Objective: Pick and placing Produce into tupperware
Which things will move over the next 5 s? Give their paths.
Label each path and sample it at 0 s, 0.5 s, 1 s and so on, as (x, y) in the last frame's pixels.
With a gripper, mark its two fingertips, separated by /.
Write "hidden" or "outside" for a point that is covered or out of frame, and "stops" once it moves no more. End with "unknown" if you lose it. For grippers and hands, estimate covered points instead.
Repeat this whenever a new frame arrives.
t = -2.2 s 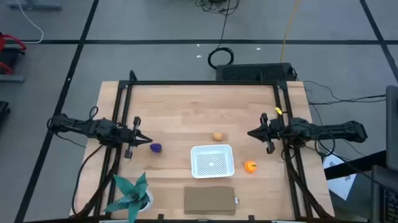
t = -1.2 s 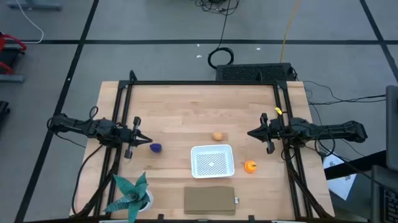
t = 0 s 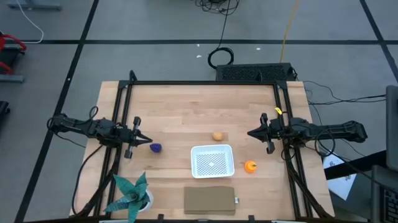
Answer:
robot's left gripper: (153, 141)/(152, 142) (153, 141)/(152, 142) (153, 141)/(152, 142) (153, 141)/(152, 142) (153, 141)/(152, 142) (152, 140)/(152, 141) (151, 136)/(150, 137) (152, 133)/(152, 133) (152, 133)/(152, 133) (152, 129)/(152, 130) (152, 128)/(152, 130)

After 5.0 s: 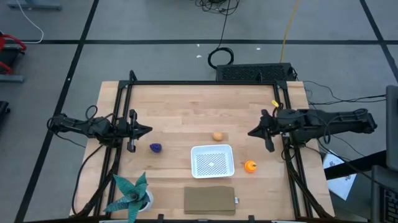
robot's right gripper: (249, 134)/(249, 134) (255, 143)/(255, 143) (255, 149)/(255, 149) (257, 153)/(257, 153) (255, 154)/(255, 154) (255, 158)/(255, 153) (253, 162)/(254, 149) (250, 168)/(251, 155) (250, 172)/(250, 160) stops

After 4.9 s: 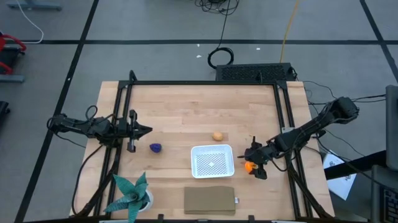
orange toy fruit: (250, 166) (250, 166) (251, 168) (248, 166) (234, 156) hidden hidden hidden hidden hidden (218, 163)
robot's right gripper: (249, 174)/(248, 161) (249, 173)/(247, 161) (249, 172)/(247, 163) (247, 172)/(244, 163) (234, 160)/(230, 150) (220, 159)/(215, 150) (218, 166)/(212, 158) (218, 167)/(212, 159) (218, 167)/(213, 158) (219, 168)/(213, 158) (222, 163)/(216, 152)

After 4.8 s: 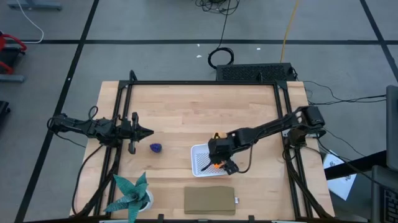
robot's left gripper: (154, 132)/(154, 133) (154, 133)/(154, 134) (152, 126)/(152, 127) (149, 120)/(150, 126) (154, 123)/(155, 137) (156, 135)/(155, 149) (157, 141)/(154, 155) (158, 139)/(157, 154) (159, 142)/(157, 156) (158, 144)/(157, 157) (159, 146)/(158, 154)
robot's right gripper: (219, 167)/(213, 156) (229, 155)/(227, 150) (233, 148)/(233, 148) (235, 149)/(235, 148) (235, 151)/(235, 151) stops

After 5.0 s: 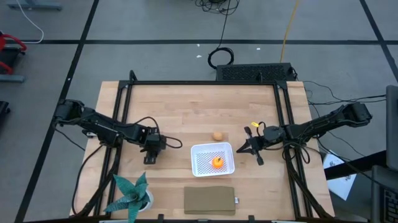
purple toy grapes: hidden hidden hidden (172, 136) (191, 143) (206, 151) (207, 154) hidden hidden hidden hidden
robot's left gripper: (159, 146)/(158, 154) (163, 143)/(161, 151) (164, 136)/(164, 145) (174, 133)/(175, 142) (191, 139)/(191, 149) (210, 150)/(207, 158) (210, 154)/(207, 162) (211, 152)/(207, 160) (213, 152)/(208, 160) (213, 157)/(208, 165) (212, 158)/(207, 165)

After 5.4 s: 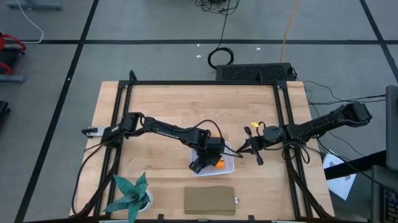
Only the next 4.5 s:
robot's left gripper: (211, 158)/(206, 165) (211, 158)/(205, 166) (212, 156)/(205, 165) (206, 146)/(204, 150) (204, 131)/(204, 131) (192, 122)/(192, 122) (179, 123)/(179, 123) stops
robot's right gripper: (236, 151)/(236, 151) (236, 151)/(236, 151) (236, 151)/(236, 151) (236, 152)/(236, 151) (236, 150)/(236, 150) (240, 148)/(240, 148) (240, 145)/(240, 145) (240, 144)/(240, 144) (237, 131)/(237, 131) (235, 124)/(235, 124)

